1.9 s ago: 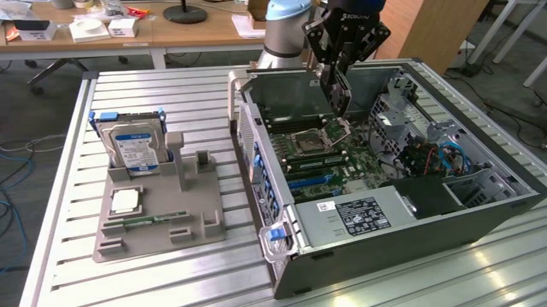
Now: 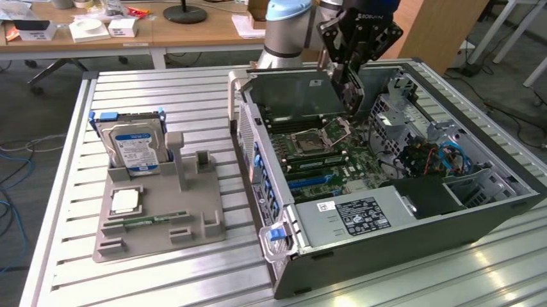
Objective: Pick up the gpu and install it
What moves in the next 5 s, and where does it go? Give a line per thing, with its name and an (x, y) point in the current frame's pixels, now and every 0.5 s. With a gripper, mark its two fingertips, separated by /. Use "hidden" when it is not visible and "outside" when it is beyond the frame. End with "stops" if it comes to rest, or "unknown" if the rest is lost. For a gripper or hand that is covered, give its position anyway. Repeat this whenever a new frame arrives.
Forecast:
graphics card with black fan: (344, 81) (351, 80) (359, 80) (367, 79) (374, 78) (381, 77) (386, 77) (388, 77) (389, 77) stops
black robot gripper: (344, 77)/(351, 76) (351, 76)/(359, 75) (359, 76)/(367, 75) (367, 75)/(375, 74) (374, 75)/(382, 74) (381, 74)/(389, 74) (386, 74)/(394, 73) (388, 74)/(395, 74) (389, 75)/(397, 74) stops

